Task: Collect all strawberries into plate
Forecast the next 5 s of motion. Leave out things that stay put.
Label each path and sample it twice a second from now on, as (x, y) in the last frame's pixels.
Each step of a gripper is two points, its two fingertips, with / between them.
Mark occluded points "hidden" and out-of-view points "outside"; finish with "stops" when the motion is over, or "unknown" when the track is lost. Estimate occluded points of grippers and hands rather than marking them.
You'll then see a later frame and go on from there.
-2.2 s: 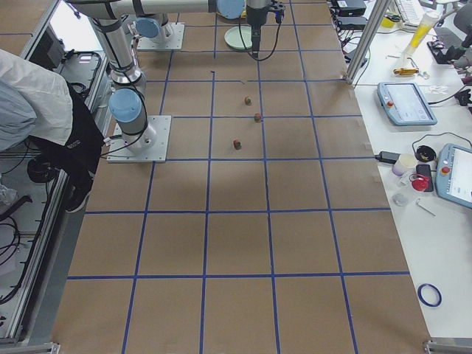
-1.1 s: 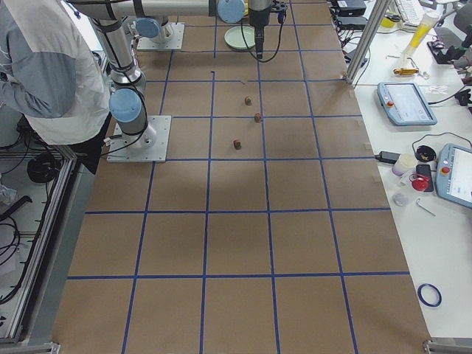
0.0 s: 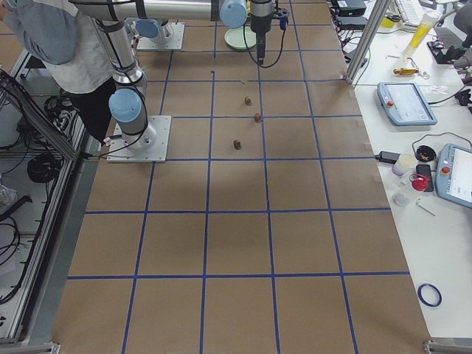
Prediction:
red strawberry: (237, 145) (237, 145) (237, 145) (237, 145) (237, 145) (237, 145) (237, 145) (238, 146) (239, 147) (241, 147) (248, 141)
robot's right gripper: (260, 50)/(260, 64) (258, 79)/(261, 93) (247, 110)/(249, 126) (233, 130)/(237, 145) (230, 138)/(234, 151) (232, 145)/(233, 148) (232, 145)/(233, 147) (234, 145)/(235, 149) (236, 144)/(238, 150) (238, 143)/(240, 150) (244, 140)/(245, 145)

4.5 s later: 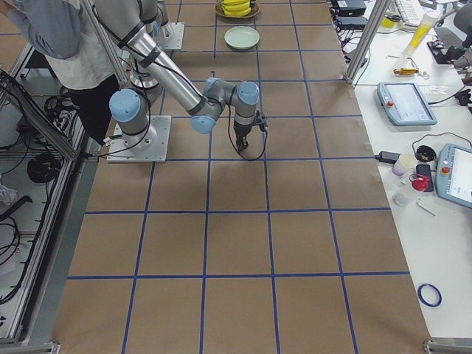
red strawberry: (241, 148) (249, 141) (246, 109) (242, 74) (243, 76) (243, 76) (243, 76) hidden hidden hidden hidden
red strawberry: (257, 117) hidden hidden (257, 117) (257, 117) (257, 117) (257, 117) (257, 117) (257, 117) (259, 115) (265, 104)
robot's right gripper: (238, 144)/(240, 150) (245, 139)/(246, 144) (248, 108)/(249, 112) (241, 72)/(240, 76) (240, 65)/(239, 69) (248, 66)/(245, 77) (261, 89)/(260, 102) (257, 107)/(258, 120) (254, 112)/(255, 122) (258, 115)/(258, 120) (265, 101)/(265, 106)

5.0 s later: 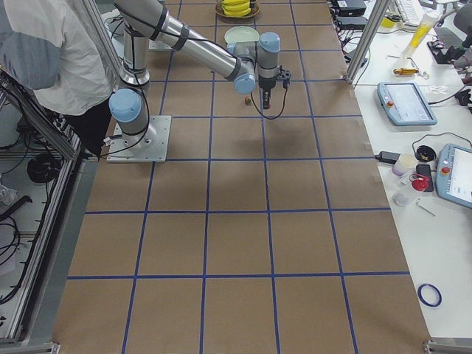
red strawberry: (266, 106) (249, 81) (241, 71) hidden hidden hidden hidden hidden hidden (240, 71) (240, 71)
red-green strawberry: (248, 100) (248, 100) (248, 100) (248, 100) (248, 100) (249, 99) (251, 96) (254, 93) (249, 81) (238, 63) (235, 62)
robot's right gripper: (265, 104)/(265, 109) (251, 75)/(250, 79) (238, 71)/(236, 75) (242, 68)/(238, 78) (255, 78)/(252, 90) (254, 90)/(252, 101) (251, 97)/(249, 103) (252, 96)/(251, 100) (257, 72)/(255, 76) (239, 59)/(237, 63) (239, 57)/(236, 63)

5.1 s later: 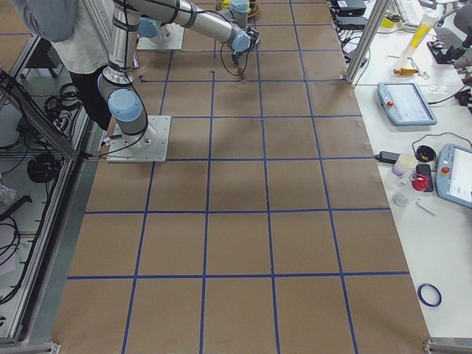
red-green strawberry: (235, 63) (235, 63) (235, 63) (235, 63) (235, 63) (235, 63) (235, 63) (235, 63) (236, 58) (240, 51) (243, 43)
robot's left gripper: outside/(251, 9) outside/(251, 9) outside/(251, 8) outside/(250, 10) (247, 5)/(249, 15) (240, 27)/(240, 38) (235, 44)/(233, 54) (235, 50)/(234, 60) (234, 56)/(233, 64) (236, 59)/(235, 63) (243, 44)/(242, 48)
robot's right gripper: (240, 56)/(236, 63) (252, 59)/(248, 71) (252, 70)/(251, 84) (254, 68)/(256, 83) (252, 54)/(251, 69) (253, 49)/(250, 64) (257, 52)/(255, 66) stops

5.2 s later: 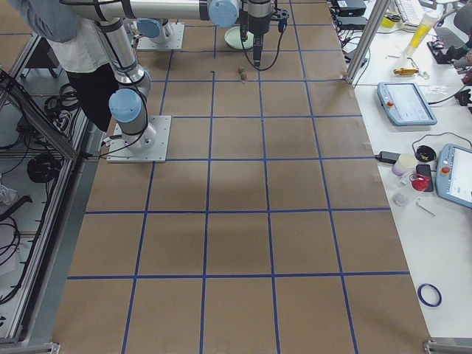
robot's left gripper: (243, 37)/(242, 41) (240, 38)/(238, 47) (240, 52)/(241, 61) (239, 60)/(239, 69) (239, 64)/(239, 72) (240, 66)/(240, 72) (243, 63)/(243, 66) (248, 38)/(247, 41) (243, 30)/(242, 33) (246, 35)/(247, 44) (245, 57)/(249, 67)

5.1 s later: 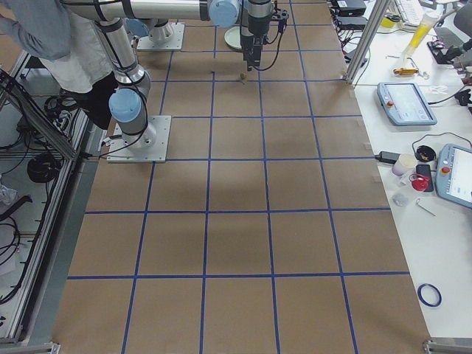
red strawberry: (243, 76) (243, 76) (243, 71) (243, 56) (244, 42) (240, 37) (234, 37) stops
robot's left gripper: (244, 60)/(248, 70) (241, 70)/(246, 80) (244, 73)/(245, 77) (252, 54)/(253, 58) (250, 35)/(250, 39) (241, 32)/(241, 37) (254, 16)/(254, 25) outside outside outside outside

